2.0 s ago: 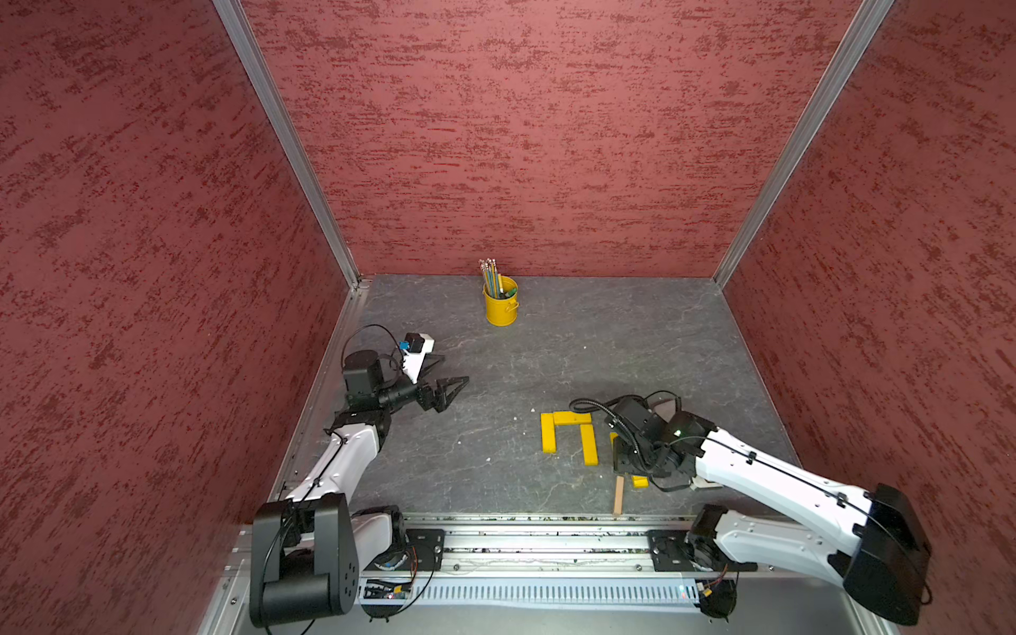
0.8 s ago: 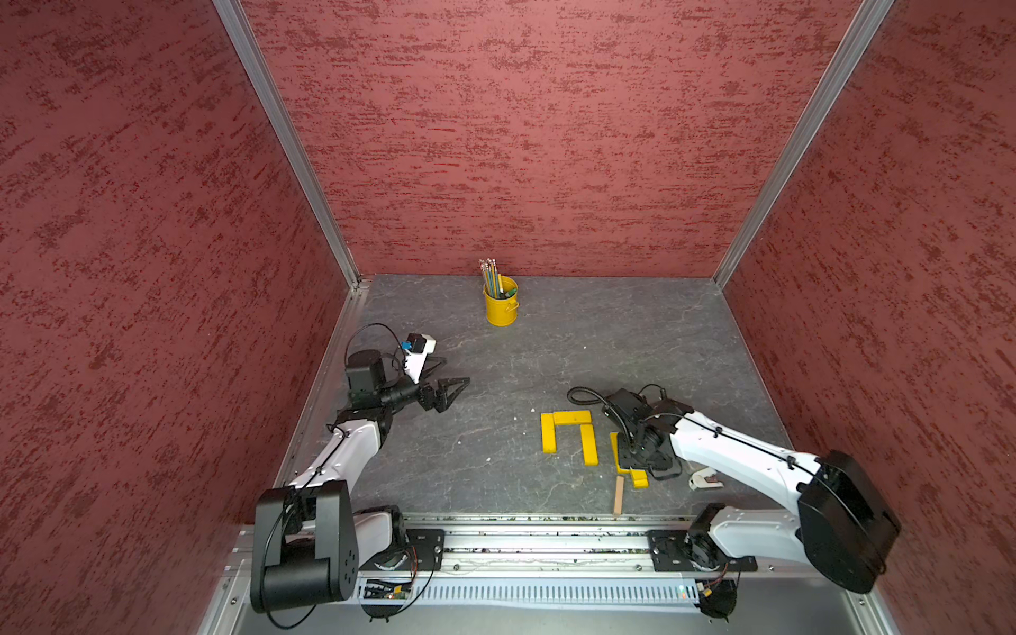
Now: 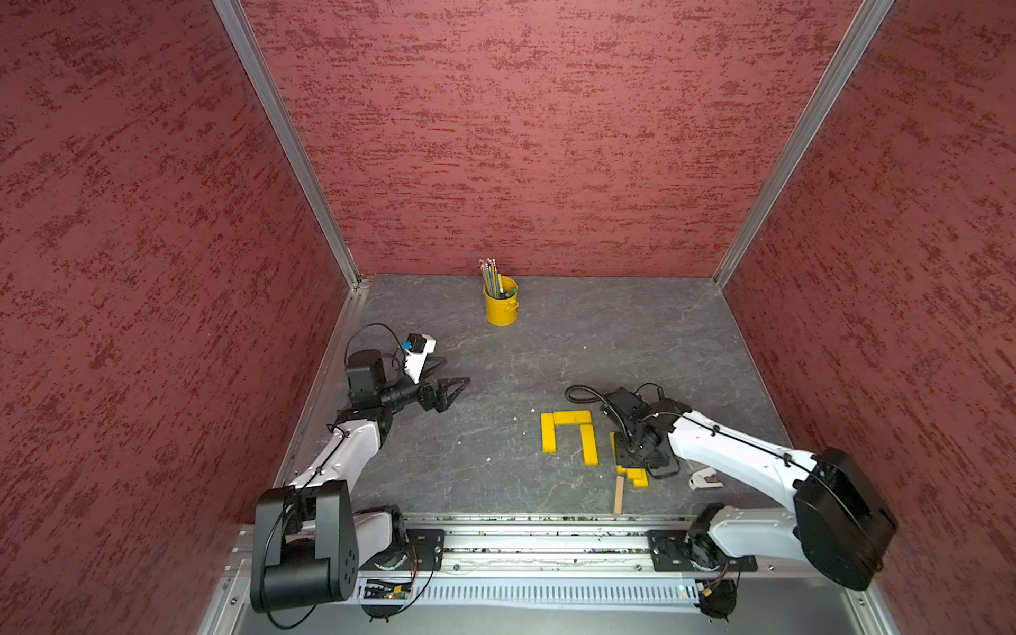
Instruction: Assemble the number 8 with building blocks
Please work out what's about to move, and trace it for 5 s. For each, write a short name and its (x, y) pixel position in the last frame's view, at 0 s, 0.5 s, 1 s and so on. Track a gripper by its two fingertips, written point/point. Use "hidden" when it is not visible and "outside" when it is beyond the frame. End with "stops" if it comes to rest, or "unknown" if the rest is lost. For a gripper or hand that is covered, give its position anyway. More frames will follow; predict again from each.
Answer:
robot's right gripper: (625, 458)/(638, 458) (597, 411)/(609, 408) (562, 429)/(569, 417) (575, 439)/(576, 425) (571, 457)/(569, 443) (565, 467)/(563, 453) (563, 470)/(561, 456) (568, 472)/(566, 458) (566, 469)/(564, 454) stops

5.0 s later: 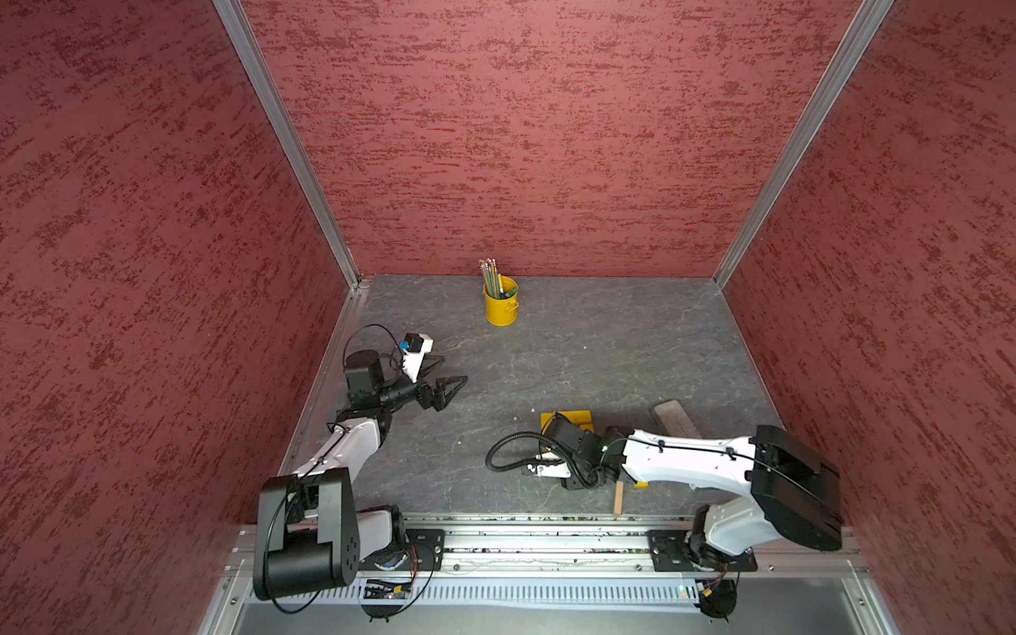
robot's right gripper: (565, 474)/(562, 451) (565, 478)/(562, 451) (564, 474)/(561, 447) (565, 476)/(562, 452) (565, 475)/(562, 453) (565, 474)/(563, 456) (565, 467)/(564, 450) (565, 465)/(564, 451) (566, 464)/(564, 444) (567, 471)/(565, 429) (569, 404)/(589, 367)

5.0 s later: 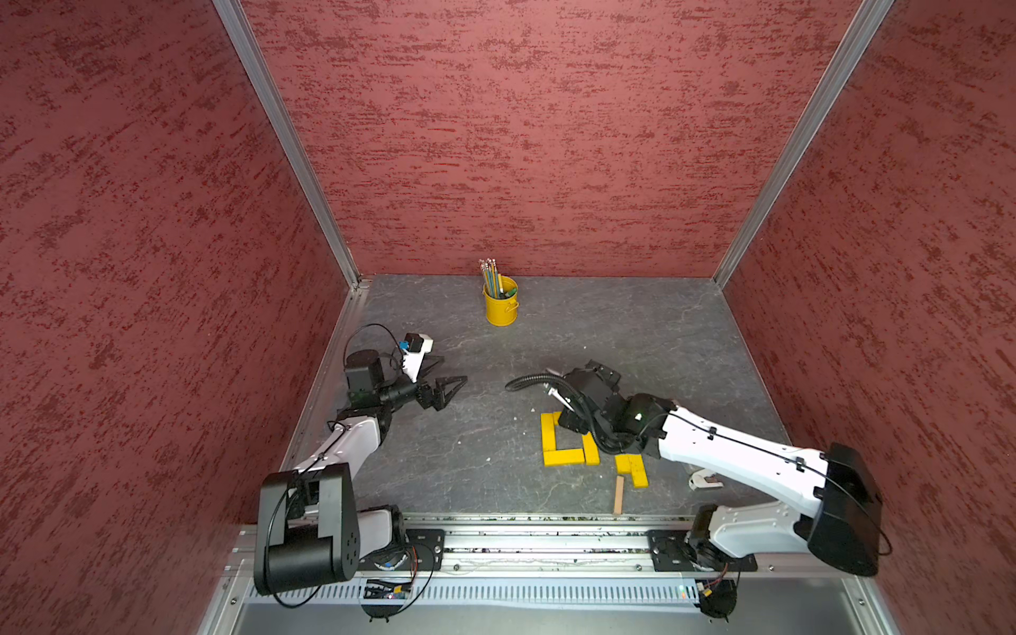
robot's right gripper: (569, 404)/(589, 367) (577, 470)/(617, 464) (592, 508)/(629, 515) (608, 508)/(636, 520) (612, 502)/(634, 511) (609, 497)/(622, 502) (616, 501)/(622, 503) (619, 440)/(625, 442) (629, 418)/(635, 419) (637, 422)/(643, 422) (628, 427)/(645, 427)

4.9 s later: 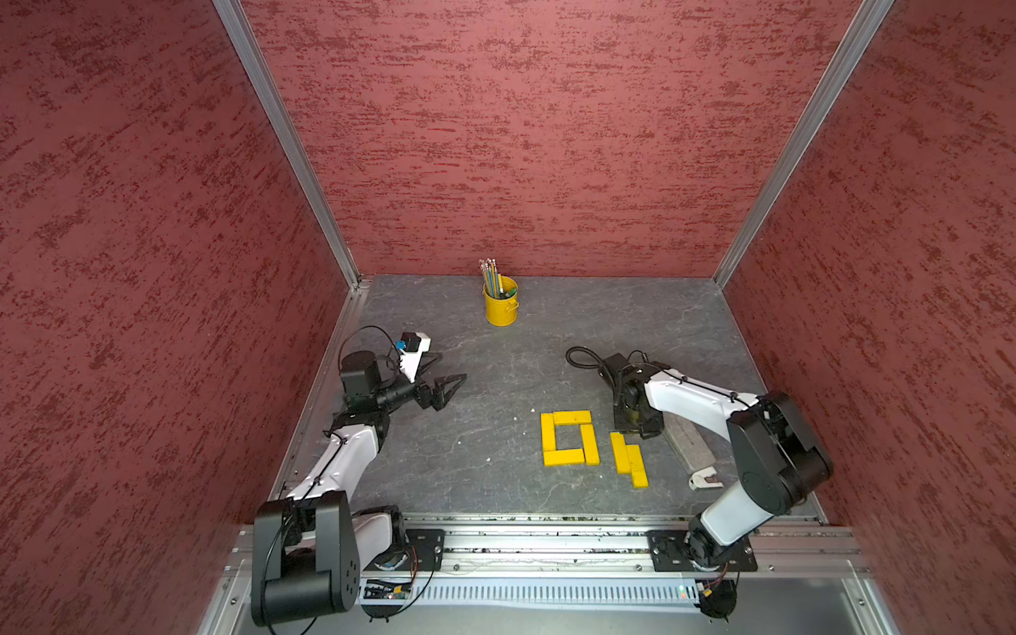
robot's right gripper: (629, 427)/(646, 427) (624, 422)/(637, 422) (608, 356)/(650, 359) (599, 375)/(629, 376) (611, 428)/(637, 428) (612, 452)/(631, 453) (611, 478)/(632, 479) (612, 480)/(636, 482) (607, 465)/(631, 466) stops

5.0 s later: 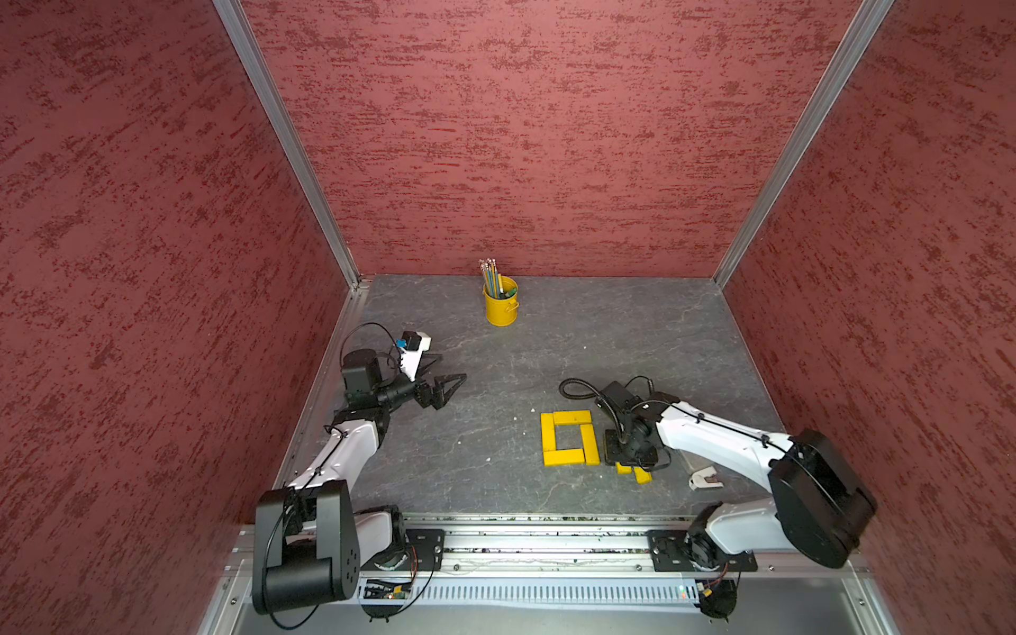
yellow block: (621, 452) (621, 452) (618, 445) (583, 464) (571, 489) (565, 498) (565, 499) (564, 500) (563, 500) (561, 499) (554, 497)
robot's right gripper: (608, 459)/(631, 460) (612, 458)/(629, 458) (611, 451)/(624, 452) (570, 476)/(583, 474) (559, 500)/(572, 497) (557, 504)/(569, 502) (559, 505)/(572, 505) (558, 507)/(570, 506) (556, 506)/(569, 505) (553, 505)/(566, 504) (546, 503)/(559, 502)

